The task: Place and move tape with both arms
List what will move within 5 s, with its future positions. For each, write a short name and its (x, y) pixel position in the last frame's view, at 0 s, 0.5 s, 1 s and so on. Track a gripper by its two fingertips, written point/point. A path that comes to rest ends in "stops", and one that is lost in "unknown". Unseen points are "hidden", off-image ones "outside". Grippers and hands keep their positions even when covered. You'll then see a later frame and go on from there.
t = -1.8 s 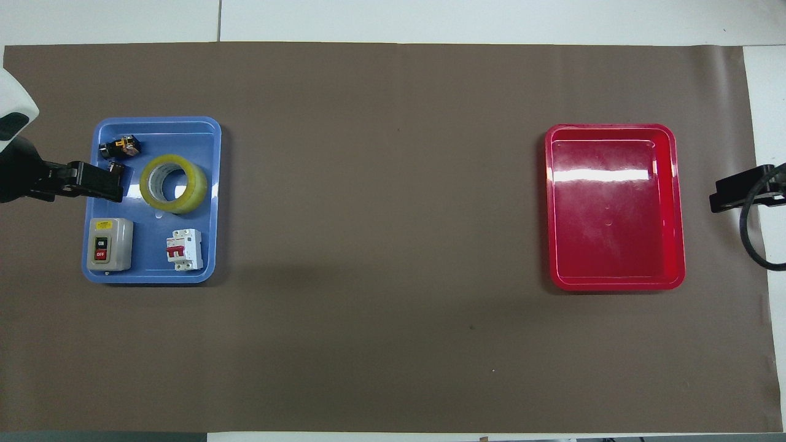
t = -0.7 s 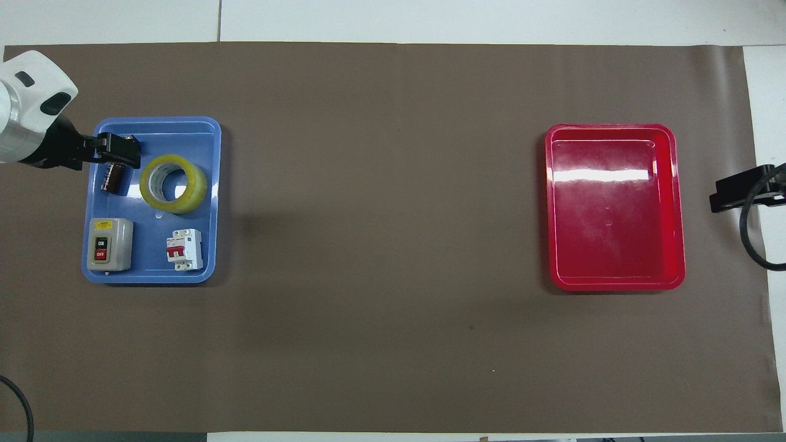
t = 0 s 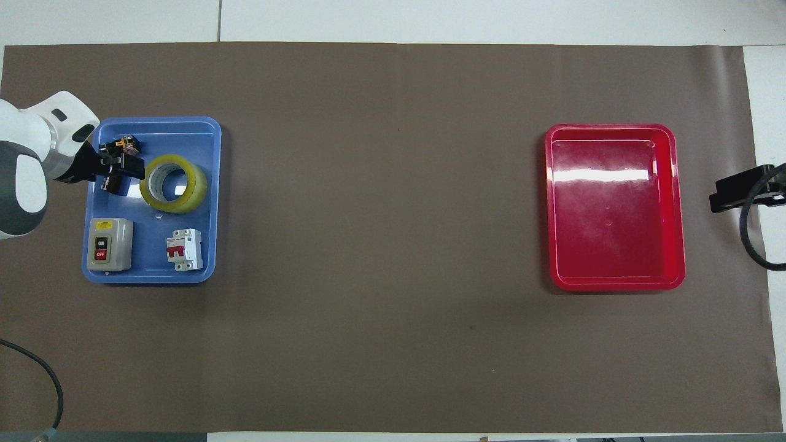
yellow tape roll: (173, 184) (173, 184) (173, 184) (173, 184) (177, 179) (238, 158) (360, 188) (376, 212) (381, 217) stops
robot's left gripper: (137, 170)/(90, 172) (144, 175)/(107, 181) (150, 175)/(118, 183) (157, 182)/(127, 190) (150, 183)/(140, 186) (217, 159)/(206, 163) (340, 192)/(330, 196) (358, 215)/(349, 218) (369, 216)/(352, 222) (334, 183)/(291, 203) (206, 176)/(150, 189)
robot's right gripper: outside/(719, 202) outside/(719, 202) outside/(719, 202) outside/(719, 202) outside/(719, 202) outside/(719, 202) outside/(719, 202) outside/(719, 202) outside/(719, 202) outside/(718, 200) (630, 184)/(567, 199)

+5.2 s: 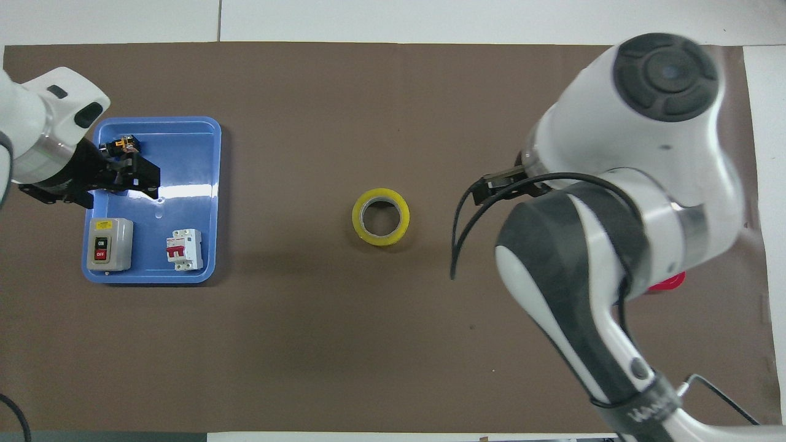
yellow tape roll: (381, 217) (381, 217) (381, 217) (391, 212) (455, 188) (595, 186) (611, 207) stops
robot's left gripper: (147, 191)/(86, 200) (76, 216)/(6, 223) (83, 222)/(16, 229) (92, 211)/(27, 219) (108, 210)/(44, 215) (107, 208)/(43, 214) (104, 204)/(40, 209) (102, 205)/(36, 209) (115, 207)/(49, 209) (116, 211)/(51, 214) (109, 211)/(43, 215)
robot's right gripper: (544, 182)/(488, 196) (432, 202)/(387, 213) (426, 207)/(387, 217) (417, 208)/(407, 211) (483, 184)/(472, 186) (623, 172)/(614, 177) (634, 191)/(626, 196) (635, 197)/(626, 201) (650, 186)/(621, 200) (703, 165)/(646, 171) outside/(731, 191)

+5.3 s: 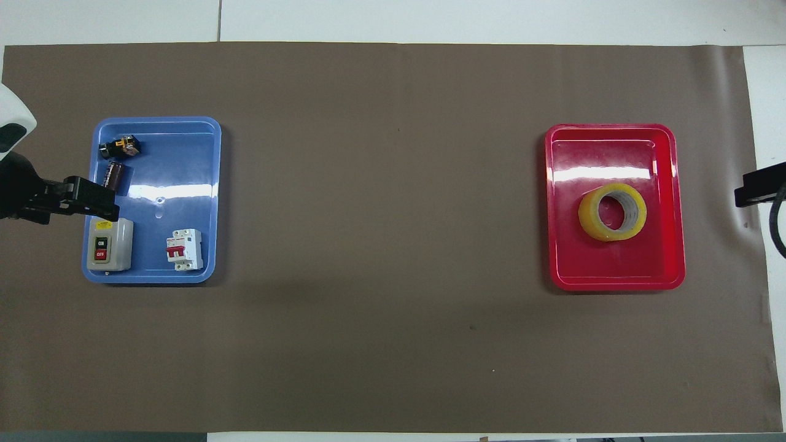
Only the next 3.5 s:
robot's right gripper: outside/(745, 197) outside/(724, 198) outside/(718, 199) outside/(721, 199) stops

